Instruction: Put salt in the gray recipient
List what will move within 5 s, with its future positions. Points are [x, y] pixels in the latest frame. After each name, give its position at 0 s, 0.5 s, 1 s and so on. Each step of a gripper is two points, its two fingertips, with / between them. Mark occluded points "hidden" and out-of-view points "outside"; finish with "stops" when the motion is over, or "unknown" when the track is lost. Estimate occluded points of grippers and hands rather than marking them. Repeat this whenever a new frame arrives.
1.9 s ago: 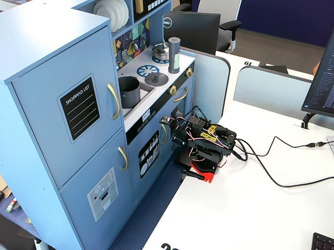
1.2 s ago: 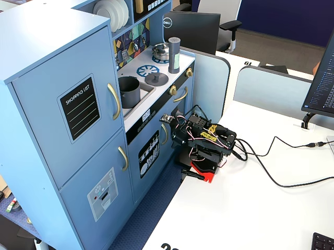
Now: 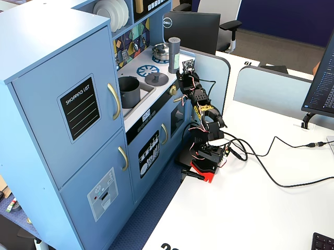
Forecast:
gray salt shaker with pale green label: [174, 55] [174, 55] [174, 55] [174, 55] [174, 53] [174, 44] [141, 66] [125, 72] [124, 66] [123, 63] [122, 69]
black robot gripper: [176, 72]/[182, 71] [167, 63]/[181, 61] [163, 58]/[180, 55] [160, 54]/[179, 52] [159, 49]/[178, 49] [166, 41]/[178, 41] [135, 56]/[146, 57] [119, 77]/[123, 62] [118, 72]/[122, 56] [118, 70]/[121, 54] [118, 75]/[121, 61]

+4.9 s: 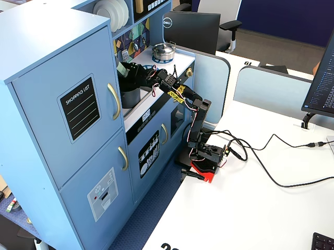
gray salt shaker with pale green label: [123, 70] [122, 64] [122, 67] [123, 70] [129, 60] [150, 46] [173, 41] [172, 49] [171, 54] stops
black robot gripper: [118, 76]/[121, 63] [117, 70]/[120, 54] [117, 73]/[120, 58] [118, 76]/[120, 61] [124, 57]/[131, 51] [143, 39]/[154, 40] [165, 39]/[176, 37] [164, 45]/[175, 45] [163, 49]/[175, 48] [163, 51]/[174, 50] [159, 53]/[175, 51]

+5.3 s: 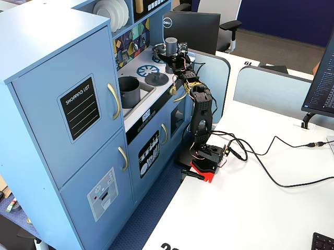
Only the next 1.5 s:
black robot gripper: [157, 54]/[176, 52] [167, 90]/[179, 85] [167, 132]/[173, 133] [170, 147]/[173, 147]

